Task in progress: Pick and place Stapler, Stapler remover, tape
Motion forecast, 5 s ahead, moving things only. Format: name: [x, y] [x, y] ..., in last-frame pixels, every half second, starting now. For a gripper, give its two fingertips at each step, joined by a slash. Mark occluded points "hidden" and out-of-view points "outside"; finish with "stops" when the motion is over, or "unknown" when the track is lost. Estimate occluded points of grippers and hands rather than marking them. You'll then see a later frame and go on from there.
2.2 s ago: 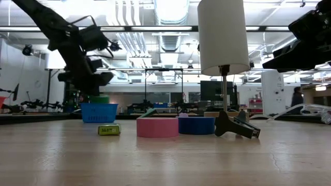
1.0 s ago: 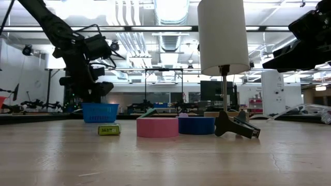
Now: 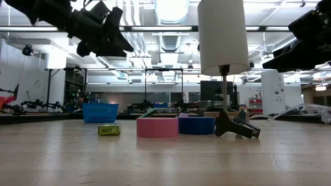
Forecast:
robot's left gripper: [125, 54]/[132, 49] [135, 67]/[142, 63] [142, 66]/[148, 61] [147, 62]/[154, 56] [153, 58]/[157, 50] [153, 63]/[152, 52] [164, 100]/[165, 94] [159, 117]/[160, 116] [159, 122]/[161, 121] [158, 123]/[160, 123] [154, 127]/[155, 127]

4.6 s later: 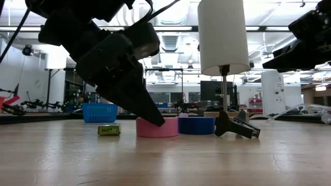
pink tape roll: [157, 127] [157, 127] [157, 127] [157, 127] [150, 126] [133, 101] [119, 67] [112, 72] [106, 79] [102, 85] [100, 98]
robot's left gripper: [156, 124]/[157, 125] [154, 127]/[155, 127] [155, 126]/[157, 125] [154, 127]/[154, 127] [155, 127]/[154, 127] [138, 89]/[138, 90] [124, 57]/[125, 57] [116, 72]/[117, 72] [111, 75]/[113, 75] [104, 84]/[106, 84] [106, 97]/[108, 97]

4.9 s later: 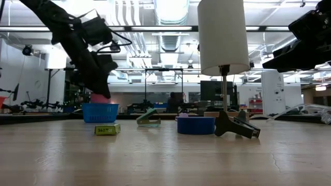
pink tape roll: [100, 98] [100, 98] [100, 100] [100, 105] [102, 108] stops
robot's left gripper: [106, 96]/[108, 96] [105, 97]/[107, 97] [106, 98]/[108, 98] [107, 101]/[111, 100] [110, 96]/[117, 95] [128, 72]/[134, 67] [145, 37]/[149, 26] [155, 40]/[159, 28] [162, 42]/[167, 30] [166, 43]/[171, 32] [167, 52]/[169, 41]

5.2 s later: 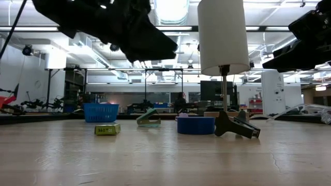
blue tape roll: [196, 126] [195, 125] [195, 125] [191, 124] [179, 119] [150, 102] [114, 79] [105, 82] [103, 90] [101, 99] [103, 104]
robot's left gripper: [173, 55]/[175, 46] [195, 101]/[197, 98] [190, 118]/[192, 118] [188, 120]/[189, 121] [183, 113]/[183, 113] [147, 90]/[147, 91] [117, 69]/[118, 70] [108, 92]/[110, 92] [103, 90]/[105, 91] [106, 94]/[107, 94] [102, 93]/[107, 95]

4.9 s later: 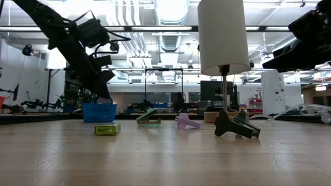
robot's left gripper: [103, 95]/[107, 96] [104, 93]/[109, 94] [112, 91]/[116, 91] [127, 76]/[129, 73] [147, 55]/[150, 49] [160, 49]/[162, 43] [166, 54]/[169, 48] [166, 55]/[169, 49] [165, 57]/[168, 51] [165, 57]/[168, 52] [163, 64]/[165, 60]

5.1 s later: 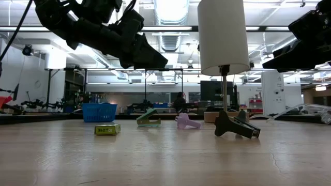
mint green stapler: [148, 118] [148, 118] [148, 118] [148, 118] [148, 118] [148, 118] [148, 118] [151, 118] [151, 118] [145, 117] [120, 101]
robot's left gripper: [163, 64]/[165, 60] [163, 64]/[165, 60] [163, 64]/[165, 60] [163, 64]/[165, 60] [163, 64]/[165, 60] [160, 71]/[162, 67] [144, 94]/[146, 94] [143, 110]/[146, 111] [147, 117]/[149, 119] [149, 115]/[149, 115] [122, 106]/[122, 105]

